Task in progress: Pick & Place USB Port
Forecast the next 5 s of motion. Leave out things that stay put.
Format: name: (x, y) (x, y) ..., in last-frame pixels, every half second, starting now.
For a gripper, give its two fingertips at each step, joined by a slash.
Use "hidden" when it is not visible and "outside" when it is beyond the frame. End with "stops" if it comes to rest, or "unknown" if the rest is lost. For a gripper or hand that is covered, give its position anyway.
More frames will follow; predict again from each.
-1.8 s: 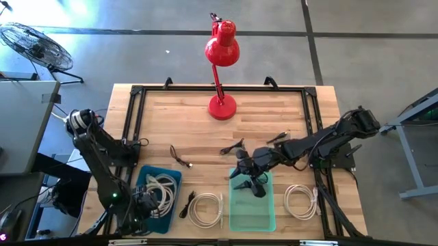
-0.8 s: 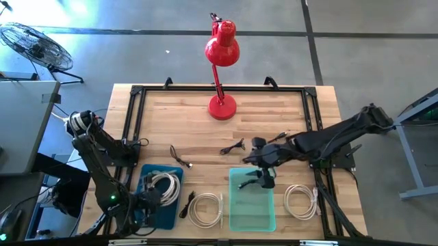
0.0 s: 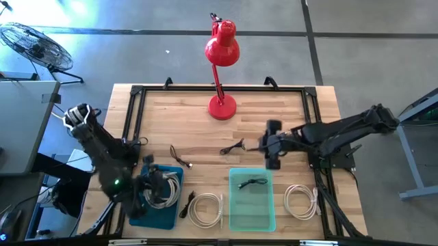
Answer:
short black USB cable: (277, 138) (277, 138) (277, 138) (277, 138) (279, 139) (285, 142) (276, 161) (257, 187) (249, 197) (246, 197) (244, 197)
robot's left gripper: (172, 168)/(173, 174) (188, 138)/(189, 144) (194, 141)/(194, 147) (194, 142)/(194, 148) (194, 144)/(194, 150) (193, 151)/(193, 157) (190, 162)/(189, 169) (187, 167)/(186, 173) stops
robot's right gripper: (258, 150)/(258, 140) (278, 138)/(279, 129) (277, 142)/(276, 134) (275, 147)/(274, 139) (275, 144)/(275, 142) (284, 136)/(284, 135) (260, 161)/(260, 161) (253, 190)/(253, 190) (248, 199)/(247, 195) (247, 193)/(244, 184) (275, 188)/(275, 182)

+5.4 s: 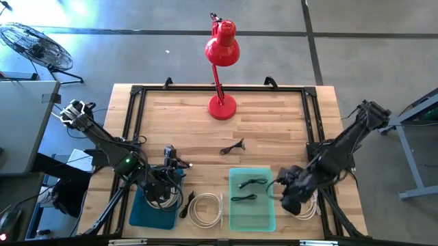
coiled white cable: (301, 202) (301, 202) (301, 201) (299, 194) (290, 176) (257, 167) (237, 165) (233, 164) (233, 165) (233, 165) (227, 164)
robot's left gripper: (188, 168)/(187, 174) (190, 171)/(190, 178) (191, 173)/(190, 179) (192, 171)/(191, 177) (193, 161)/(193, 166) (203, 159)/(202, 162) (216, 157)/(215, 159) (218, 164)/(217, 166) (218, 163)/(218, 166) (222, 158)/(220, 165) (232, 152)/(230, 158)
robot's right gripper: (282, 202)/(283, 196) (292, 210)/(295, 205) (289, 215)/(292, 210) (290, 206)/(290, 206) (294, 188)/(294, 187) (258, 186)/(258, 185) (242, 182)/(242, 182) (240, 183)/(240, 183) stops

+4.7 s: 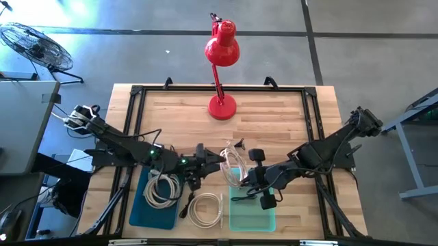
dark blue bin: (157, 197) (157, 197) (157, 197) (155, 197) (150, 199) stops
coiled grey-white power cord: (162, 189) (162, 189) (162, 189) (159, 192) (152, 199) (149, 204) stops
coiled white cable: (233, 166) (223, 162) (212, 158) (195, 163) (168, 183) (150, 200) (145, 207) (143, 211) (145, 208) (147, 205) (148, 202)
robot's left gripper: (227, 160)/(225, 167) (230, 152)/(230, 153) (222, 150)/(222, 151) (188, 160)/(188, 161) (169, 166)/(168, 167) (149, 181)/(148, 182) (135, 190)/(134, 192) (139, 196)/(138, 197) (141, 190)/(140, 192) (145, 189)/(145, 190) (148, 187)/(148, 189)
robot's right gripper: (241, 185)/(241, 185) (239, 185)/(239, 184) (238, 188)/(237, 182) (241, 177)/(240, 172) (241, 176)/(241, 171) (239, 169)/(239, 164) (238, 166)/(238, 161) (238, 166)/(238, 161) (237, 162)/(237, 157) stops

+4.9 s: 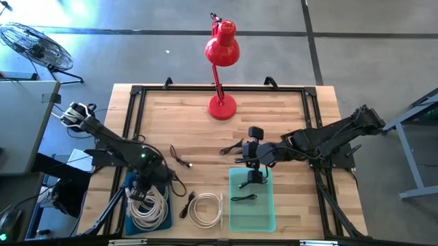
looped black USB cable: (180, 158) (180, 158) (180, 158) (180, 158) (180, 158) hidden hidden hidden (224, 163) (226, 165) (228, 167)
robot's left gripper: (147, 188)/(146, 189) (154, 179)/(152, 185) (152, 175)/(150, 185) (179, 147)/(174, 156) (183, 144)/(178, 151) (183, 156)/(178, 163) (182, 157)/(179, 161) (188, 147)/(188, 148) (221, 153)/(221, 153) (232, 170)/(232, 170) (230, 174)/(230, 174)
robot's right gripper: (235, 159)/(235, 155) (236, 163)/(236, 158) (236, 165)/(236, 161) (237, 168)/(236, 163) (240, 172)/(239, 167) (240, 172)/(240, 168) (241, 176)/(240, 171) (241, 186)/(240, 182) (244, 178)/(244, 173) (245, 194)/(244, 189) (237, 184)/(235, 173)

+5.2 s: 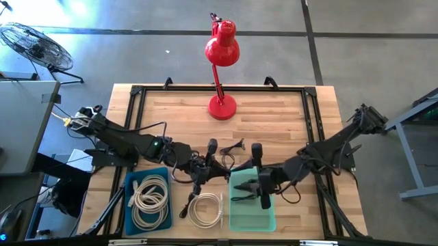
looped black USB cable: (228, 167) (231, 166) (238, 169) (246, 173) (250, 197) (255, 186) stops
robot's left gripper: (231, 174)/(230, 174) (234, 173)/(234, 173) (233, 170)/(231, 174) (221, 161)/(219, 165) (217, 163)/(215, 166) (202, 164)/(200, 168) (185, 171)/(184, 175) (180, 173)/(179, 177) stops
robot's right gripper: (234, 187)/(232, 172) (227, 184)/(224, 170) (226, 176)/(226, 174) (235, 178)/(235, 177) (244, 186)/(244, 186) (242, 193)/(242, 188) (235, 167)/(235, 157) (237, 150)/(236, 142) (239, 152)/(238, 145) (237, 149)/(237, 146) (235, 144)/(235, 144)

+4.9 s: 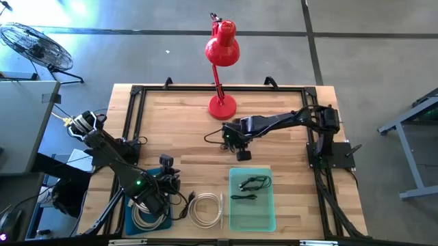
black USB cable: (233, 143) (233, 143) (233, 143) (233, 143) (233, 142) (229, 139) (224, 154) (232, 185) (239, 196) stops
robot's right gripper: (237, 144)/(237, 144) (232, 145)/(232, 145) (237, 139)/(238, 133) (239, 142)/(241, 134) (242, 147)/(244, 139) (238, 142)/(238, 141) (233, 149)/(233, 149) (249, 184)/(249, 183) (254, 200)/(254, 199) (248, 200)/(248, 194) (242, 199)/(242, 192)

